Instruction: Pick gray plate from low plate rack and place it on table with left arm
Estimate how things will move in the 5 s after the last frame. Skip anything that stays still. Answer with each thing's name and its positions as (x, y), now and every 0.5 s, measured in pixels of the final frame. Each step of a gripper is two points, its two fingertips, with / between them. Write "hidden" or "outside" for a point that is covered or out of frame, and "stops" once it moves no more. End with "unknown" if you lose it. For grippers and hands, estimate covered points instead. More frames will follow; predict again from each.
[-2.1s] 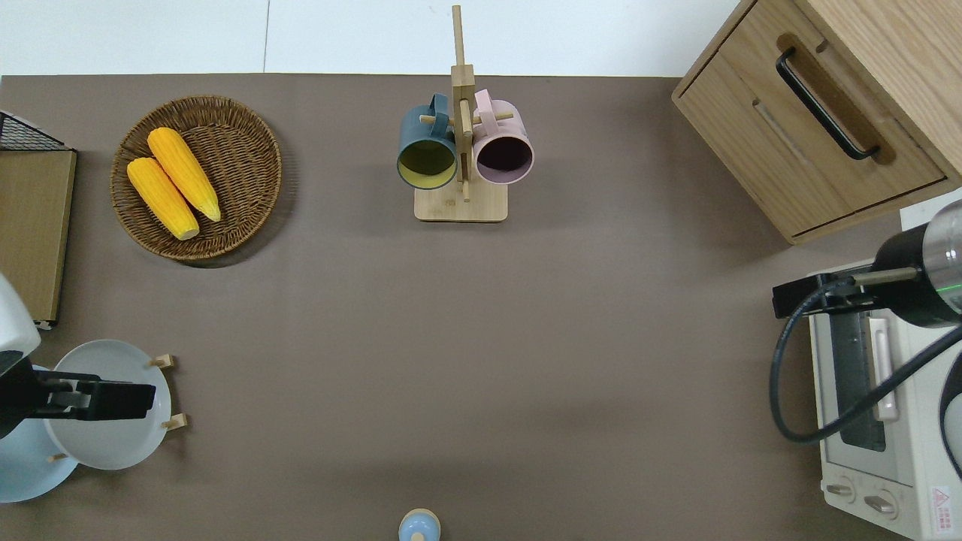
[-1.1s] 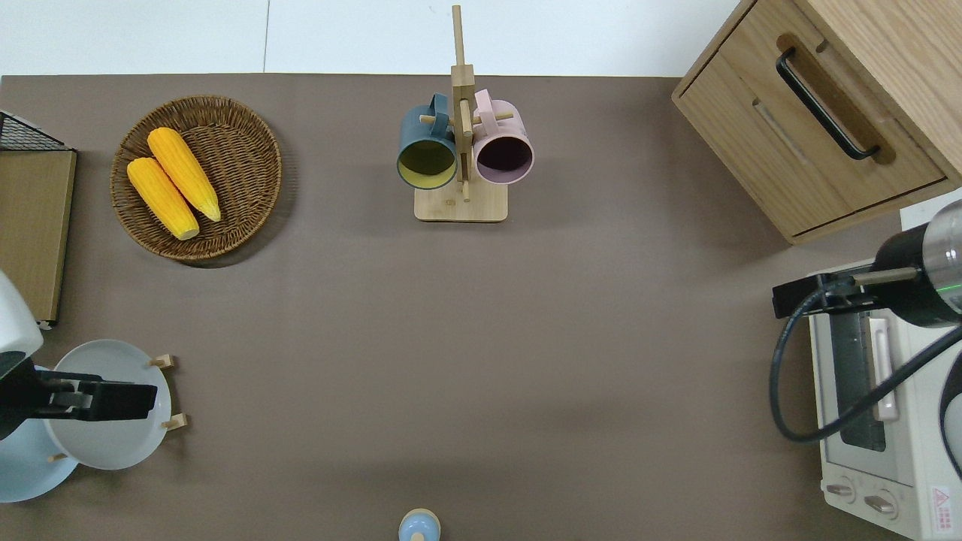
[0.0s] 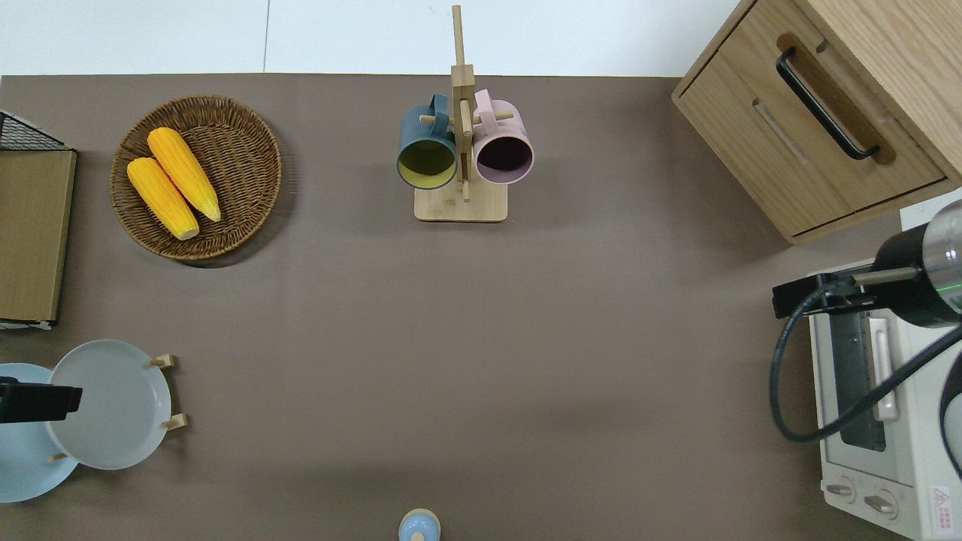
gray plate: (108, 404) (108, 404) (108, 404) (108, 404) (108, 404) (108, 404) (108, 404) (108, 404) (107, 405) (88, 408) (58, 415)
robot's left gripper: (76, 400)/outside outside (19, 399)/outside (47, 389)/outside (78, 386)/(3, 382) (86, 391)/(14, 387) (98, 393)/(29, 389) (93, 394)/(44, 391) (72, 390)/(62, 389) (71, 390)/(61, 389) (21, 391)/(9, 390)

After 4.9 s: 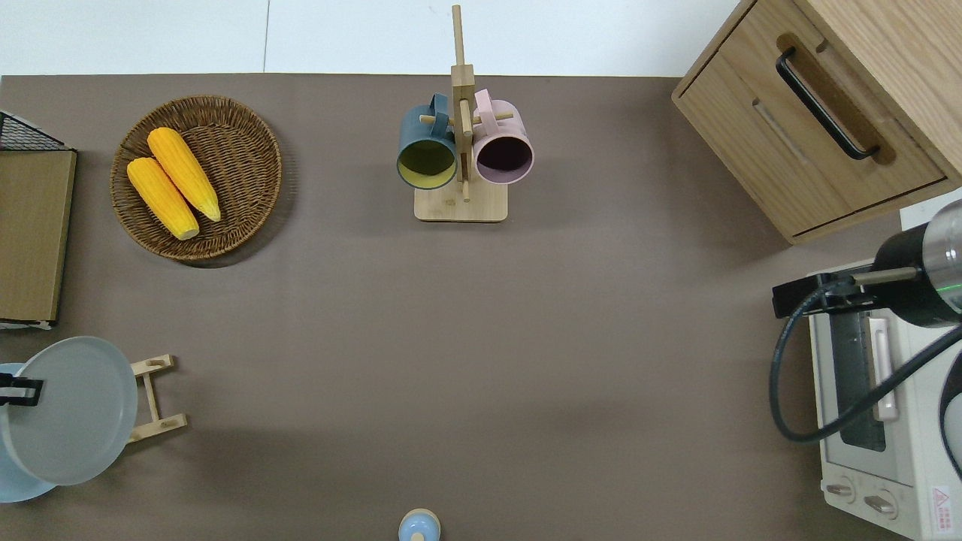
gray plate: (69, 410) (34, 429) (77, 439) (150, 442) (193, 442) (230, 432) (255, 421) (265, 412) (274, 402) stops
robot's left gripper: (35, 389)/(24, 388) outside (25, 413)/(14, 413) (98, 414)/(88, 414) (151, 417)/(142, 418) (191, 406)/(183, 406) (217, 397)/(209, 397) (238, 386)/(230, 386) (241, 379)/(234, 379) (257, 379)/(226, 379) (258, 369)/(207, 367)

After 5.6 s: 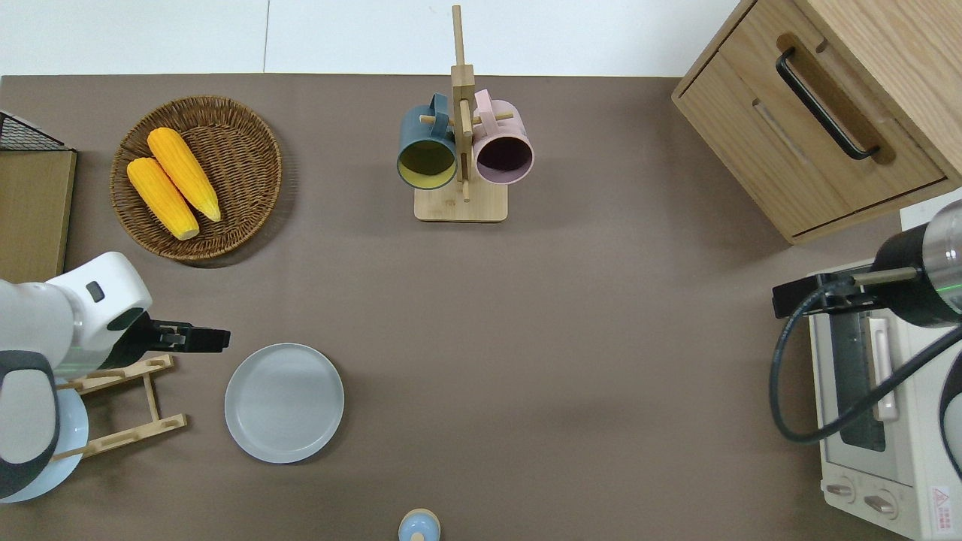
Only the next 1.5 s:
robot's left gripper: (225, 339)/(167, 332) (180, 335)/(111, 327) (158, 356)/(80, 343) (151, 358)/(72, 345)

